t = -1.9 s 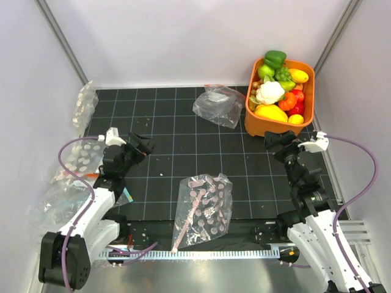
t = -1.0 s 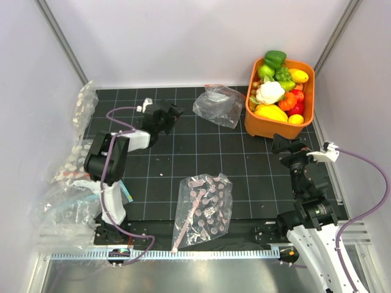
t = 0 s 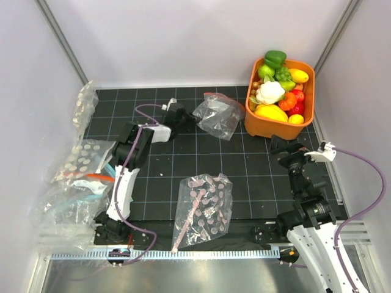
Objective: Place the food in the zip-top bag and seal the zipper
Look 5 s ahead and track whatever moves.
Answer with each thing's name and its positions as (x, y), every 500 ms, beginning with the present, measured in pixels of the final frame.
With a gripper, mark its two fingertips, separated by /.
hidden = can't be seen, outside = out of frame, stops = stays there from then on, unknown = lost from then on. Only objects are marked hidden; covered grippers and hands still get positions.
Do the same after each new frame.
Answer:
clear zip bag with orange zipper: (219, 115) (204, 139) (195, 152) (197, 156) (199, 157) (197, 157) (197, 159) (196, 158) (193, 156) (191, 155) (195, 153)
robot's left gripper: (200, 119)/(200, 119) (181, 134)/(181, 134) (170, 153)/(170, 153) (179, 150)/(179, 150) (174, 150)/(177, 151) (159, 142)/(176, 145) (150, 142)/(172, 142) (152, 141)/(174, 141) (167, 141)/(187, 142) (177, 141)/(195, 142) (186, 148)/(203, 150)
robot's right gripper: (273, 136)/(289, 146) (250, 141)/(266, 149) (229, 148)/(243, 152) (218, 150)/(234, 152) (217, 156)/(227, 157) (217, 155)/(217, 155) (207, 154)/(224, 152) (213, 155)/(218, 154) (215, 152)/(215, 152) (207, 156)/(207, 156) (204, 159)/(204, 159)

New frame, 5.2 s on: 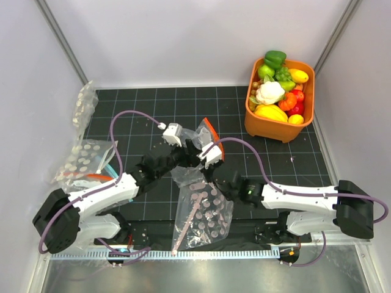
clear zip bag with orange zipper: (197, 153) (199, 147) (197, 147) (197, 146) (196, 143) (197, 138) stops
robot's left gripper: (193, 150)/(204, 152) (198, 149)/(198, 149) (195, 150)/(195, 150) (194, 149)/(194, 149) (192, 147)/(193, 148) (193, 151)/(209, 158) (199, 151)/(215, 159) (199, 147)/(213, 153) (203, 150)/(203, 150) (199, 147)/(199, 147) (190, 148)/(190, 148)
robot's right gripper: (202, 160)/(202, 160) (195, 166)/(208, 157) (225, 141)/(238, 140) (212, 152)/(221, 149) (215, 154)/(215, 154) (213, 151)/(213, 151) (213, 153)/(213, 153) (214, 153)/(214, 153) (212, 154)/(212, 154) (217, 151)/(217, 151) (220, 152)/(221, 152)

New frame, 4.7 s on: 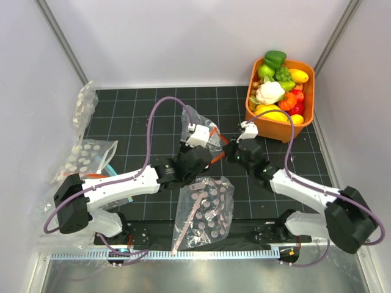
clear zip bag with orange zipper: (202, 138) (195, 140) (188, 142) (188, 144) (190, 145) (192, 145) (192, 145) (192, 145) (194, 146) (193, 147) (192, 148)
white cauliflower with green leaves: (269, 92) (269, 92) (269, 92) (269, 92) (269, 92) (267, 91) (266, 91) (264, 91) (244, 114) (225, 138) (212, 149)
robot's right gripper: (224, 148)/(225, 148) (213, 154)/(220, 153) (210, 148)/(225, 147) (227, 127)/(247, 129) (264, 94)/(283, 106) (269, 84)/(285, 97) (267, 83)/(273, 88) (272, 82)/(278, 87) (243, 110)/(249, 112) (235, 133)/(241, 134) (212, 146)/(216, 145)

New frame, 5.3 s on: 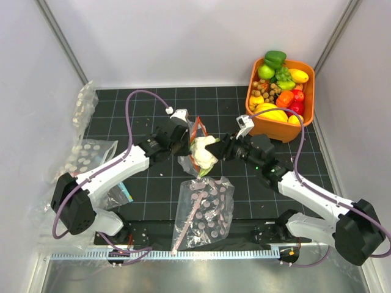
clear zip bag with orange zipper: (193, 149) (196, 156) (195, 160) (190, 161) (189, 156) (189, 151) (185, 153) (189, 157) (194, 157) (197, 157) (195, 153)
white cauliflower with green leaves: (204, 154) (211, 154) (211, 155) (206, 156) (206, 152) (208, 151) (205, 155) (206, 157) (210, 157) (212, 157) (209, 156)
robot's left gripper: (191, 149)/(191, 149) (201, 157)/(201, 157) (207, 154)/(207, 154) (208, 154)/(208, 154) (205, 152)/(205, 152) (213, 153)/(213, 153) (214, 155)/(214, 155) (209, 155)/(210, 155) (208, 148)/(208, 148) (211, 153)/(211, 153) (222, 161)/(222, 161)
robot's right gripper: (207, 146)/(213, 144) (210, 146)/(216, 145) (216, 140)/(222, 140) (204, 146)/(209, 145) (202, 145)/(205, 146) (210, 137)/(212, 139) (205, 143)/(208, 144) (204, 147)/(209, 147) (210, 145)/(217, 146) (212, 146)/(217, 149) (207, 143)/(210, 147)

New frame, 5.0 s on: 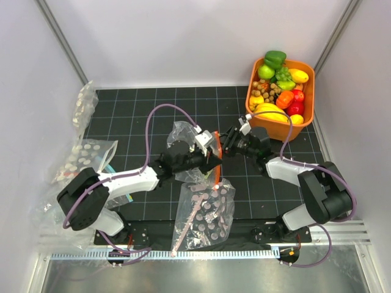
clear zip bag with orange zipper: (195, 153) (195, 147) (195, 156) (196, 160) (189, 159) (186, 159) (185, 160) (200, 150) (212, 143) (211, 146) (199, 149)
white cauliflower with green leaves: (208, 156) (210, 144) (207, 155) (204, 160) (198, 158) (194, 158) (193, 159) (205, 150) (215, 146) (213, 154) (197, 160)
robot's left gripper: (222, 161)/(222, 161) (218, 155)/(218, 155) (223, 160)/(223, 160) (212, 150)/(212, 150) (207, 148)/(207, 148) (200, 143)/(200, 143) (197, 142)/(197, 142) (201, 141)/(201, 141) (187, 144)/(187, 144) (198, 144)/(199, 144) (191, 141)/(191, 141)
robot's right gripper: (208, 143)/(210, 146) (213, 136)/(215, 139) (205, 146)/(208, 147) (210, 143)/(221, 145) (215, 141)/(224, 142) (210, 148)/(218, 150) (206, 153)/(207, 154) (223, 140)/(223, 140) (224, 145)/(224, 145) (227, 138)/(227, 138) (234, 134)/(234, 134)

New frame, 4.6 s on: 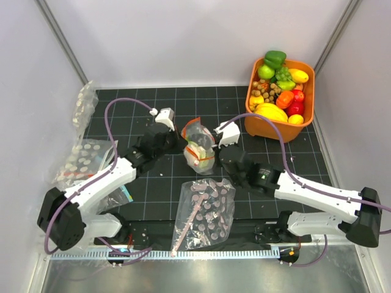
clear zip bag with orange zipper: (199, 146) (199, 150) (201, 153) (202, 154) (202, 155) (202, 156) (192, 156) (186, 157) stops
white cauliflower with green leaves: (199, 156) (196, 161) (199, 163) (202, 162) (202, 162) (201, 163) (190, 165) (181, 164) stops
dotted zip bag with pink zipper: (204, 214) (205, 219) (206, 220) stops
robot's left gripper: (188, 142)/(188, 142) (190, 141)/(193, 142) (181, 141)/(198, 143) (184, 125)/(204, 126) (189, 132)/(197, 134) (186, 138)/(187, 138) stops
robot's right gripper: (217, 145)/(217, 145) (226, 138)/(226, 138) (218, 142)/(218, 142) (213, 145)/(214, 145) (215, 144)/(215, 144) (215, 145)/(215, 145) (212, 144)/(212, 144) (208, 144)/(212, 144) (225, 137)/(237, 137) (259, 95)/(280, 106) (272, 91)/(291, 100)

